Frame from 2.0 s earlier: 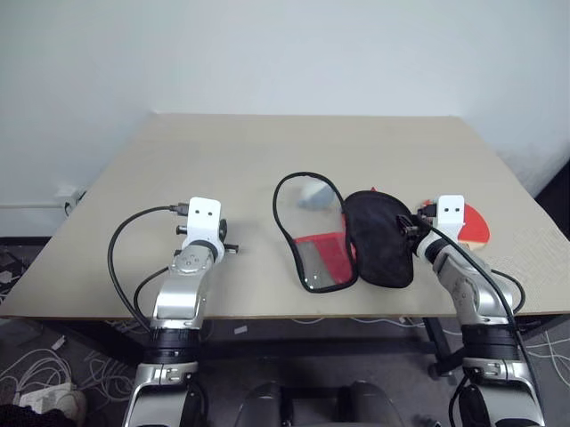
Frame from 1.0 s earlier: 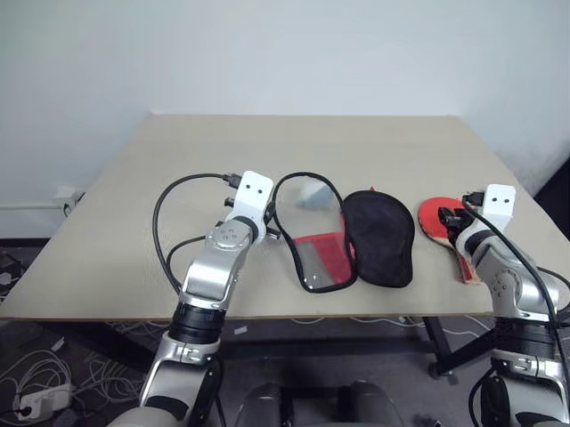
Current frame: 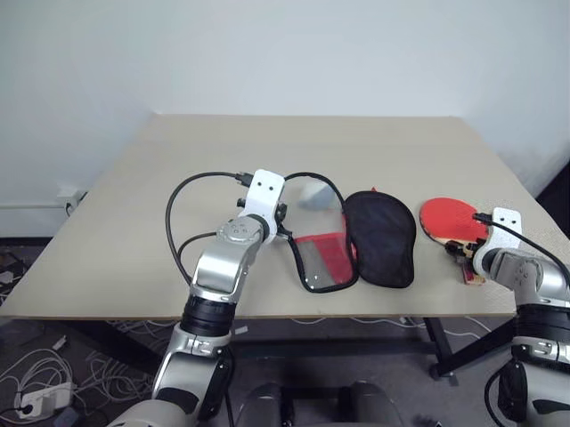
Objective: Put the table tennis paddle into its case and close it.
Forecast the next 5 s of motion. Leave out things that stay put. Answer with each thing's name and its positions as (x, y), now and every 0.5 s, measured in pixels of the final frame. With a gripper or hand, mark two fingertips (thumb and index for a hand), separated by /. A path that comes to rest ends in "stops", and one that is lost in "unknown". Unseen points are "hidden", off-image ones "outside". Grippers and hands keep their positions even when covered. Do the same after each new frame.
red table tennis paddle: (452, 230) (451, 230) (449, 230) (446, 229) (441, 227) (433, 223) (407, 199) (416, 199) (393, 211) (370, 223) (364, 229)
red and black paddle case: (343, 233) (343, 233) (341, 235) (339, 235) (335, 235) (331, 235) (319, 238) (325, 240) (330, 240) (335, 239) (336, 239)
grey and white plush zipper charm: (315, 194) (315, 194) (314, 196) (311, 196) (307, 196) (305, 197) (301, 194) (305, 197) stops
left gripper: (270, 204)/(285, 206) (296, 205)/(309, 210) (337, 217)/(346, 227) (336, 220)/(345, 229) (335, 219)/(343, 228) stops
right gripper: (444, 246)/(471, 238) (448, 245)/(473, 238) (452, 246)/(471, 239) (450, 247)/(467, 239) (444, 247)/(460, 240) (434, 245)/(450, 238) (406, 226)/(421, 220) (414, 230)/(428, 223) (391, 239)/(405, 233) (367, 249)/(382, 243) (360, 250)/(376, 244)

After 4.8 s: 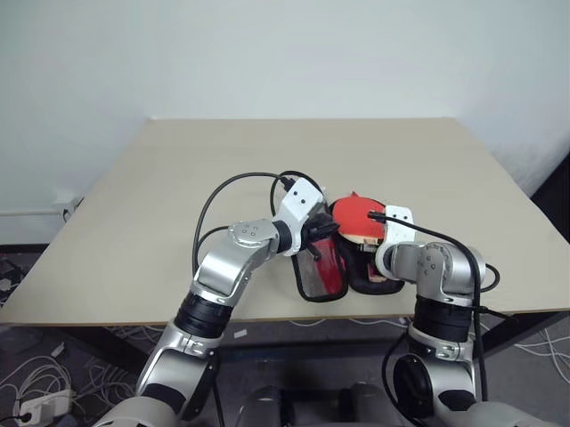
red table tennis paddle: (362, 229) (366, 230) (369, 231) (370, 231) (370, 231) (370, 231) (370, 231) (370, 231) (371, 231) (374, 231) (375, 231)
red and black paddle case: (337, 239) (335, 240) (333, 240) (333, 240) (333, 240) (334, 240) (340, 238) (362, 234) (370, 238) (373, 241) (375, 242)
left gripper: (331, 218)/(340, 226) (331, 217)/(340, 225) (331, 216)/(339, 224) (300, 207)/(312, 216) (250, 195)/(267, 205) (237, 201)/(255, 213) (283, 226)/(294, 242) (324, 221)/(335, 236) (341, 224)/(355, 234) (348, 230)/(362, 234) (358, 237)/(369, 241)
right gripper: (360, 254)/(375, 247) (361, 245)/(379, 240) (362, 237)/(382, 233) (378, 223)/(397, 218) (398, 217)/(412, 213) (412, 213)/(422, 210) (416, 204)/(426, 201) (422, 172)/(432, 168) (424, 164)/(435, 161) (420, 169)/(430, 165) (418, 172)/(428, 169)

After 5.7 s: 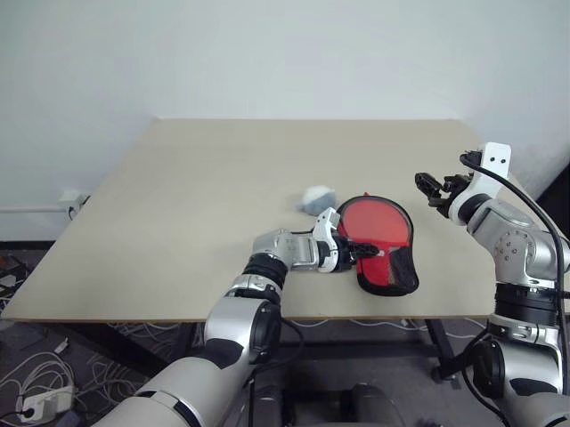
red table tennis paddle: (378, 231) (368, 239) (355, 248) (348, 256) (353, 265) (355, 270) stops
red and black paddle case: (379, 242) (368, 250) (355, 260) (348, 269) (353, 278) (355, 284) stops
grey and white plush zipper charm: (317, 200) (313, 203) (308, 208) (304, 213) (304, 221) (303, 227) (302, 227) (301, 227) (303, 229) stops
left gripper: (370, 246)/(379, 251) (356, 256)/(360, 260) (338, 266)/(342, 270) (326, 275)/(330, 279) (325, 284)/(330, 289) (318, 272)/(323, 278) (314, 241)/(319, 246) (309, 210)/(314, 215) (312, 214)/(320, 220) (316, 219)/(323, 225) (318, 223)/(323, 228)
right gripper: (415, 177)/(425, 173) (408, 180)/(417, 177) (398, 183)/(408, 180) (389, 187)/(399, 184) (380, 194)/(390, 191) (367, 206)/(377, 202) (357, 219)/(366, 215) (346, 233)/(356, 229) (345, 241)/(354, 237) (341, 248)/(349, 243) (337, 248)/(346, 244)

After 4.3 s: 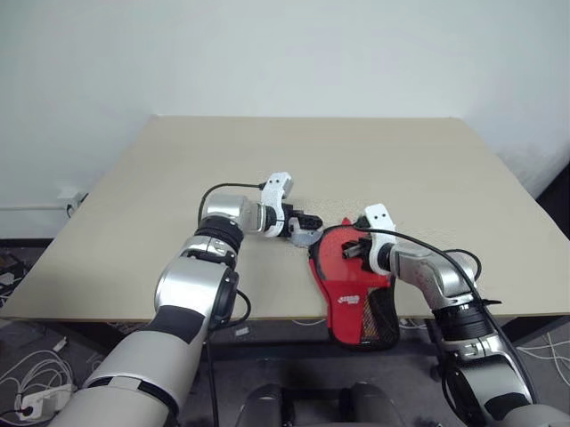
grey and white plush zipper charm: (304, 230) (307, 230) (307, 226) (313, 213) (319, 206) (326, 204) (342, 201) hidden hidden (358, 219) (357, 223)
white VR controller: hidden hidden hidden hidden hidden (1, 105) (16, 105) (30, 120) (33, 128) (14, 150) hidden
left gripper: (315, 217)/(322, 222) (318, 223)/(324, 228) (315, 219)/(319, 224) (319, 206)/(323, 211) (324, 199)/(329, 204) (330, 197)/(337, 202) (344, 195)/(352, 200) (344, 192)/(351, 197) (345, 191)/(351, 196) (354, 204)/(361, 211) (360, 215)/(367, 224)
right gripper: (342, 247)/(351, 242) (338, 248)/(347, 243) (336, 249)/(345, 244) (332, 254)/(341, 248) (331, 256)/(340, 251) (333, 258)/(342, 252) (338, 260)/(347, 255) (339, 261)/(348, 256) (339, 262)/(348, 256) (338, 260)/(347, 255) (337, 256)/(346, 251)
human hand: outside outside outside outside outside (0, 100)/(16, 121) (7, 90)/(51, 121) (20, 104)/(71, 132) (25, 114)/(76, 137) (10, 139)/(46, 163) outside

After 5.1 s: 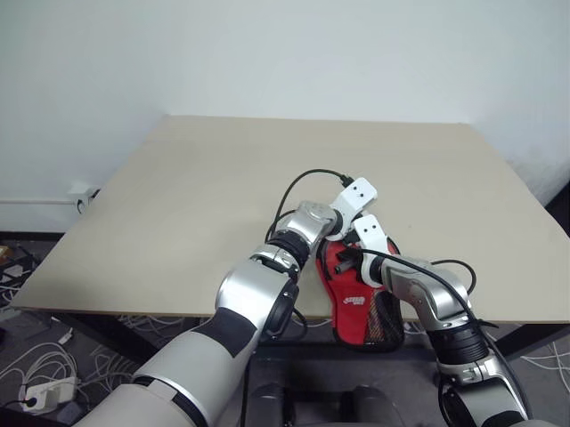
grey and white plush zipper charm: (356, 224) (347, 225) (347, 227) (346, 228) (345, 229) (345, 229) (345, 229) (345, 230) (344, 232) (343, 228) (343, 216)
left gripper: (361, 216)/(367, 225) (348, 212)/(358, 223) (342, 192)/(359, 207) (322, 198)/(337, 215) (308, 229)/(316, 251) (362, 249)/(368, 273) (360, 255)/(370, 280) stops
right gripper: (337, 255)/(346, 250) (331, 254)/(340, 248) (332, 252)/(341, 247) (334, 238)/(343, 233) (342, 197)/(353, 193) (361, 189)/(372, 184) (350, 185)/(362, 181) (342, 207)/(349, 201) (335, 223)/(339, 216) (335, 225)/(340, 218) (334, 215)/(341, 209)

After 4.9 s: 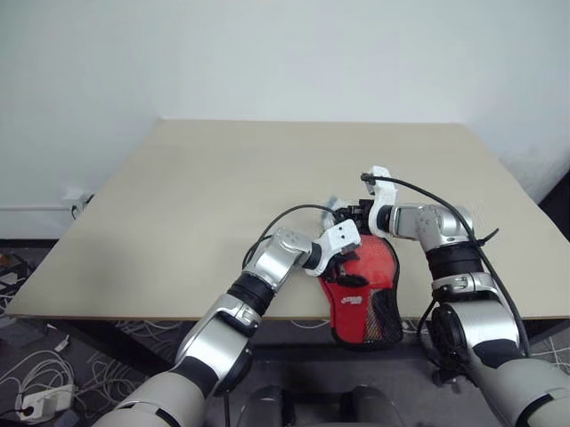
red table tennis paddle: (358, 271) (358, 271) (361, 272) (365, 273) (370, 274) (375, 275) (377, 276) stops
red and black paddle case: (359, 285) (359, 285) (362, 286) (366, 287) (370, 288) (375, 289) (378, 291) stops
grey and white plush zipper charm: (343, 216) (344, 216) (365, 220) (398, 225) (431, 231) (444, 264) (453, 292) (456, 340) (455, 372) (452, 356) (464, 343)
left gripper: (360, 257)/(369, 283) (360, 257)/(370, 282) (363, 258)/(373, 283) (366, 259)/(377, 284) (369, 260)/(380, 286) (372, 260)/(384, 286) (375, 262)/(386, 286) stops
right gripper: (334, 215)/(340, 209) (337, 214)/(343, 208) (358, 216)/(365, 210) (393, 220)/(399, 214) (427, 224)/(434, 219) (437, 260)/(445, 254) (444, 290)/(455, 277) (450, 342)/(455, 321) (450, 376)/(449, 347) (443, 358)/(438, 325) (431, 326)/(430, 289)

